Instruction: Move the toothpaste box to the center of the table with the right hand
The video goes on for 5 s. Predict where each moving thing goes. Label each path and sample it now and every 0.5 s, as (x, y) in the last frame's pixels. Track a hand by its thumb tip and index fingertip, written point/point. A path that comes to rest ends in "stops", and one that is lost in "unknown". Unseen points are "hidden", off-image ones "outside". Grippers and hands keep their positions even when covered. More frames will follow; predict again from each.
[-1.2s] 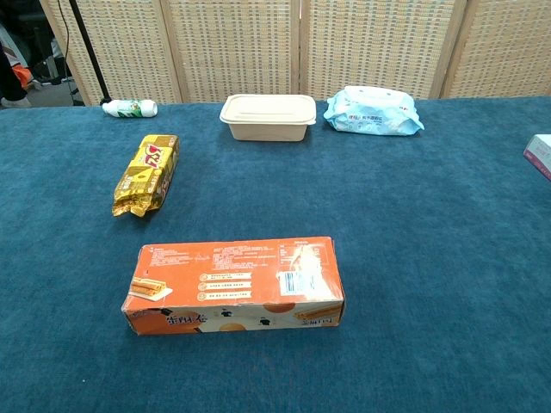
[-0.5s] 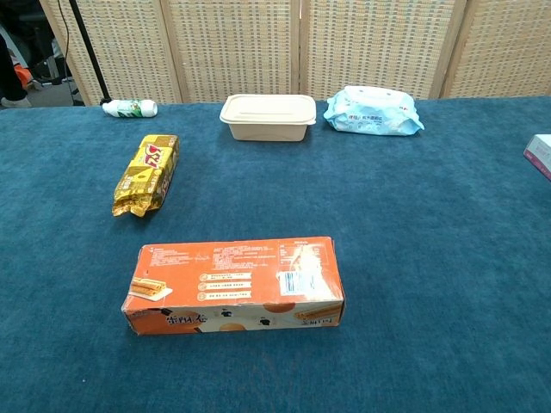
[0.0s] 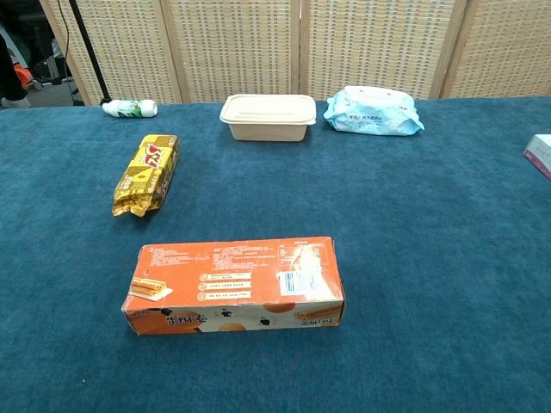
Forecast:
white and pink toothpaste box: (541, 156) (541, 156) (541, 156) (534, 161) (516, 181) (465, 197) (414, 206) (368, 215) (329, 224) (310, 227) (310, 227)
five-fingered robot hand: outside outside outside outside (549, 169)/(501, 158) (506, 173)/(457, 161) (452, 180)/(403, 166) (403, 188)/(355, 172) (361, 191)/(315, 172) (349, 175)/(310, 129) (412, 204)/(365, 111)

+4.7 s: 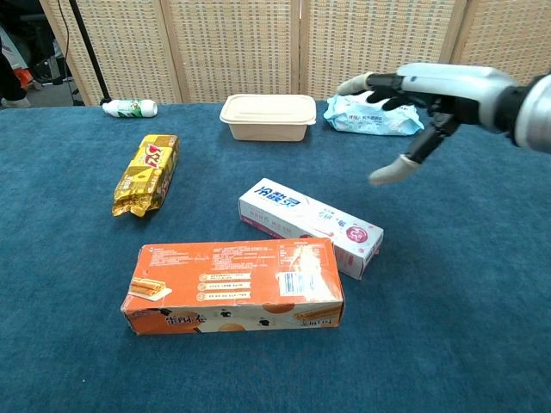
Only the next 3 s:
white and pink toothpaste box: (310, 227) (310, 227) (310, 227) (290, 215) (261, 203) (243, 195) (242, 194)
five-fingered robot hand: (371, 179)/(338, 90) (439, 221)/(382, 124) (403, 258)/(342, 168) (352, 245)/(304, 156) (317, 222)/(283, 137) (301, 197)/(274, 110) (306, 176)/(275, 85)

